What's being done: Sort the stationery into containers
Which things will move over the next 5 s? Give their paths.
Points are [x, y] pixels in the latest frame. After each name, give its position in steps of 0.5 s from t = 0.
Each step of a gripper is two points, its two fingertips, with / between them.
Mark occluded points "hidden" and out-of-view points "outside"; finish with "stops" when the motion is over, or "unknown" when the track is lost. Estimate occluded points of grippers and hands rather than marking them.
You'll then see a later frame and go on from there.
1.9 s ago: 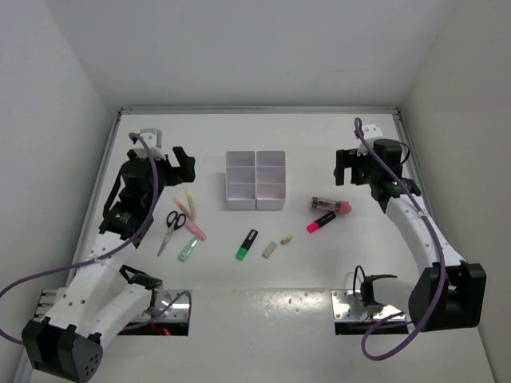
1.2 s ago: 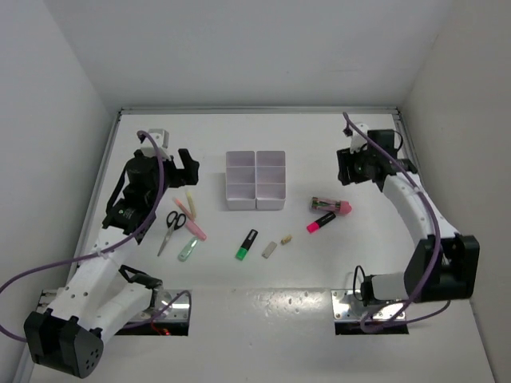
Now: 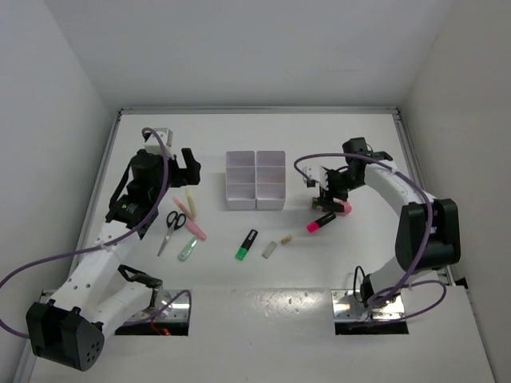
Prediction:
clear pencil tube with pink cap: [331, 206] [331, 206] [331, 206] [306, 166] [277, 135] [267, 141] [271, 147] [274, 153] [276, 156] stops
robot's left gripper: [171, 164]/[199, 164] [171, 165]/[199, 165] [171, 165]/[199, 166] [172, 166]/[200, 167] [176, 167]/[203, 169] [178, 169]/[205, 170] [179, 169]/[206, 171] [179, 170]/[206, 171] [196, 185]/[213, 185] [183, 190]/[205, 189] [186, 189]/[189, 188]
robot's right gripper: [322, 210]/[321, 190] [314, 212]/[313, 194] [317, 210]/[317, 199] [302, 177]/[306, 164] [263, 128]/[268, 115] [259, 138]/[260, 127] [263, 144]/[264, 133] [266, 156]/[267, 144] [269, 166]/[271, 150] [273, 164]/[275, 141] [280, 137]/[280, 135]

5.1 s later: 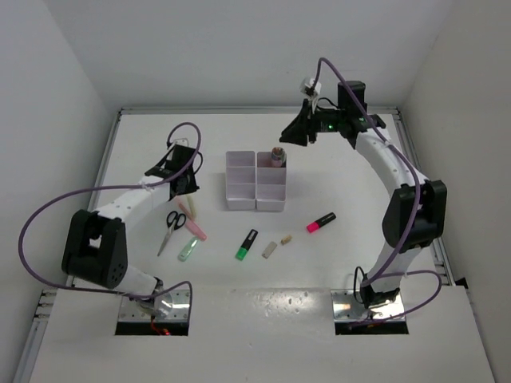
thin yellow pen: [191, 203] [191, 203] [190, 203] [191, 197] [198, 172] [234, 151] hidden hidden hidden hidden hidden
robot's left gripper: [185, 188]/[190, 188] [184, 192]/[196, 189] [183, 194]/[191, 191] [186, 191]/[188, 191] [192, 153]/[194, 153] [234, 125]/[236, 126] [250, 132]/[252, 133] [253, 136]/[255, 136] [247, 138]/[253, 141] [169, 158]/[183, 147] [172, 201]/[178, 196]
robot's right gripper: [280, 140]/[281, 135] [296, 164]/[298, 162] [300, 165]/[302, 163] [304, 164]/[306, 161] [306, 166]/[306, 165] [306, 167]/[306, 167] [306, 169]/[307, 168] [309, 169]/[310, 168] [311, 170]/[311, 169] [314, 169]/[314, 168] [316, 174]/[324, 167]

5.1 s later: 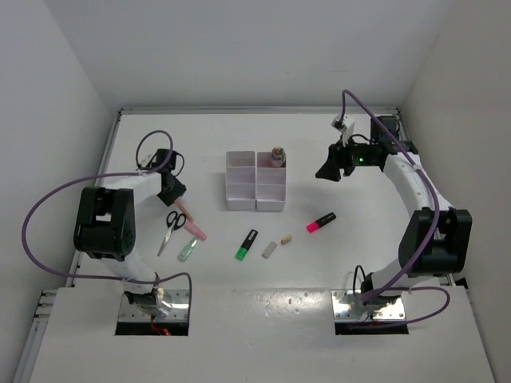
thin orange pen: [183, 209] [186, 208] [203, 188] [234, 156] [240, 156] hidden hidden [251, 162] stops
robot's left gripper: [173, 201]/[180, 196] [176, 199]/[178, 196] [189, 182]/[190, 180] [235, 131]/[238, 132] [247, 130]/[249, 130] [249, 132]/[251, 133] [243, 140]/[250, 143] [200, 154]/[216, 147] [187, 228]/[200, 215] [190, 229]/[200, 219] [186, 231]/[198, 220]
robot's right gripper: [316, 174]/[324, 167] [318, 174]/[325, 166] [317, 175]/[329, 164] [321, 171]/[322, 171] [319, 181]/[320, 180] [321, 181]/[321, 178] [322, 184]/[323, 178] [326, 172]/[326, 171] [326, 181]/[331, 166] stops

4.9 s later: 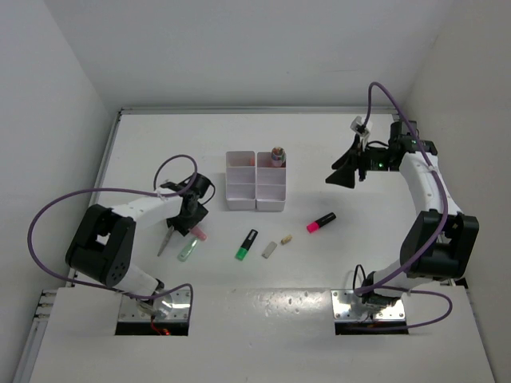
translucent pink case: [195, 230] [196, 230] [219, 183] [245, 174] hidden hidden hidden hidden hidden hidden hidden
robot's left gripper: [187, 231]/[198, 220] [190, 229]/[196, 224] [211, 183]/[217, 179] [243, 161]/[250, 161] [250, 154]/[257, 157] [244, 158]/[250, 161] [240, 164]/[246, 168] [238, 165]/[247, 171] [208, 172]/[226, 171] [197, 237]/[214, 235] [187, 233]/[206, 232]
robot's right gripper: [326, 179]/[331, 167] [328, 179]/[333, 167] [331, 175]/[331, 174] [328, 184]/[332, 174] [328, 186]/[330, 176] [329, 187]/[331, 177] [329, 187]/[330, 178] [329, 188]/[330, 179] [334, 178]/[334, 177] [332, 190]/[333, 177] [331, 190]/[332, 176]

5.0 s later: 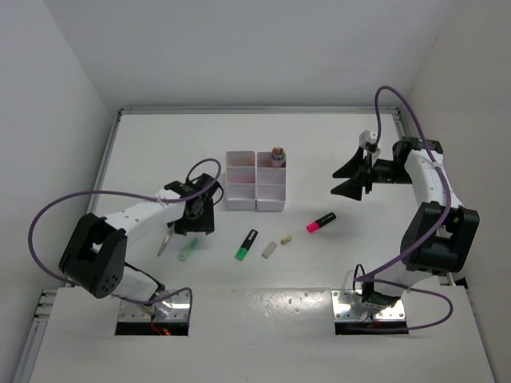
translucent green case: [188, 249] [189, 249] [193, 252] [200, 250] [212, 223] [229, 170] [235, 172] hidden hidden hidden hidden
robot's left gripper: [187, 234]/[206, 233] [185, 242]/[203, 242] [194, 244]/[203, 244] [198, 244]/[203, 244] [214, 210]/[220, 209] [225, 159]/[231, 158] [223, 150]/[228, 148] [226, 152]/[231, 149] [230, 160]/[234, 157] [229, 166]/[236, 161] [237, 154]/[237, 154]
robot's right gripper: [331, 190]/[332, 176] [332, 190]/[333, 176] [332, 192]/[334, 178] [333, 192]/[335, 179] [333, 192]/[335, 179] [333, 191]/[335, 179] [333, 192]/[334, 180] [333, 193]/[334, 182] [333, 193]/[334, 182] [332, 195]/[334, 181] [335, 189]/[335, 187]

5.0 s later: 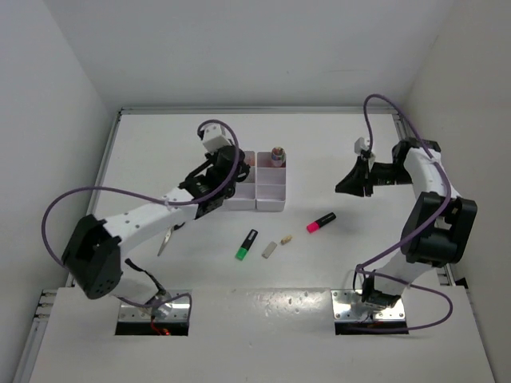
pink and black highlighter: [321, 222] [321, 222] [321, 222] [321, 222] [321, 222] [290, 189] [264, 172] [264, 170] [265, 170] [267, 177] [267, 180]
robot's left gripper: [239, 152]/[239, 152] [235, 180]/[256, 189] [210, 179]/[233, 188] [204, 182]/[228, 192] [204, 182]/[228, 191] [204, 182]/[227, 192] [203, 182]/[227, 192] [204, 183]/[228, 193] [214, 189]/[236, 200] [235, 207]/[243, 213] [242, 233]/[256, 243]
robot's right gripper: [335, 191]/[335, 188] [328, 228]/[319, 211] [315, 231]/[305, 218] [315, 235]/[305, 224] [314, 233]/[311, 228] [280, 193]/[279, 186] [253, 167]/[256, 161] [251, 162]/[254, 157] [257, 165]/[260, 159] [260, 171]/[263, 165] [296, 142]/[301, 138]

